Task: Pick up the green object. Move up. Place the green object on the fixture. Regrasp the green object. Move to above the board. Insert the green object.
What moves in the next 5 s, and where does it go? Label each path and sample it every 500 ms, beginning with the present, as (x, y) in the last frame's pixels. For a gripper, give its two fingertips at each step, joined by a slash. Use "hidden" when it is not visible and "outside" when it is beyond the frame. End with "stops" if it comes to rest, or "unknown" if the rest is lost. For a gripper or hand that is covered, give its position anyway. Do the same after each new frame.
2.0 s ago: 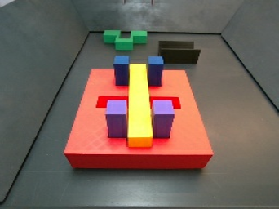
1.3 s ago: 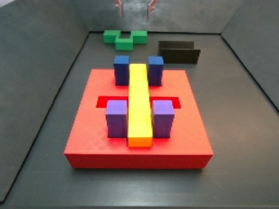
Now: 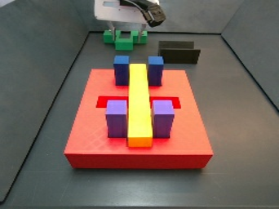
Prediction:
green arch-shaped block: (125, 40) (125, 40) (126, 39) (126, 40) (126, 41) (125, 34) (125, 23) (126, 9) (133, 1) (142, 0) (152, 0)
gripper: (138, 41)/(115, 39) (136, 44)/(113, 42) (130, 47)/(119, 46) (130, 48)/(120, 47) (130, 48)/(119, 47) (130, 44)/(120, 44) (129, 30)/(118, 29) (130, 15)/(118, 15) outside outside outside

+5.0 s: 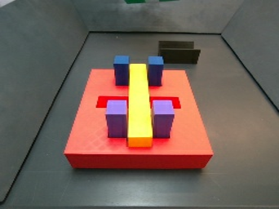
green arch-shaped block: (152, 0) (158, 0) (163, 6) (172, 23) (179, 33) (183, 33) (187, 36) (190, 39) (187, 37) (187, 38) (186, 41)
gripper: outside outside (171, 2)/(157, 1) (180, 23)/(166, 22) (191, 31)/(178, 30) (193, 27)/(179, 27) (201, 31)/(186, 31) (199, 37)/(185, 37) (196, 31)/(183, 32) (195, 34)/(182, 34) (194, 39)/(181, 39)

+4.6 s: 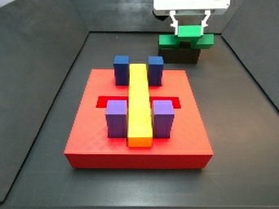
green arch-shaped block: (187, 38) (185, 42) (182, 43) (180, 44) stops
gripper: (195, 35)/(182, 35) (193, 41)/(179, 41) (190, 42)/(177, 41) (188, 42)/(175, 42) (198, 35)/(169, 35) (202, 11)/(170, 11) (202, 8)/(169, 7) (206, 16)/(171, 11) (212, 23)/(174, 17) (217, 27)/(178, 20) (214, 32)/(178, 26)

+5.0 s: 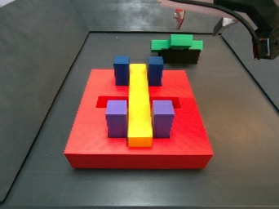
gripper: (214, 32)/(178, 26) (215, 33)/(182, 29) (211, 35)/(180, 34) (205, 39)/(176, 40) (206, 35)/(177, 35) (199, 35)/(171, 32) (197, 39)/(169, 36) (194, 45)/(168, 41) (194, 45)/(168, 41) (187, 43)/(176, 41) (187, 44)/(175, 42)

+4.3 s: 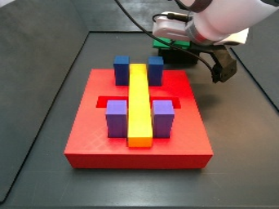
green arch-shaped block: (180, 41) (180, 41) (180, 40) (186, 21) hidden hidden hidden hidden hidden hidden (150, 1)
gripper: (188, 44)/(176, 42) (187, 44)/(175, 42) (188, 44)/(176, 42) (192, 35)/(180, 33) outside outside outside outside outside outside outside

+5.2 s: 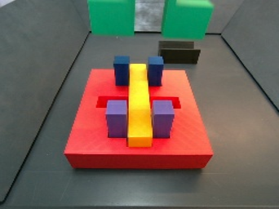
green arch-shaped block: (150, 1) (146, 24) (142, 47) (140, 58) (142, 59) (144, 60) (141, 61) (137, 63) (135, 67) (138, 68) (144, 70)
gripper: outside (160, 20)/(134, 19) (156, 37)/(131, 35) (153, 44)/(129, 42) (153, 45)/(129, 43) (156, 45)/(133, 43) (153, 46)/(128, 46) (146, 50)/(122, 51) (145, 56)/(121, 56) (147, 54)/(124, 55) (155, 57)/(132, 58)

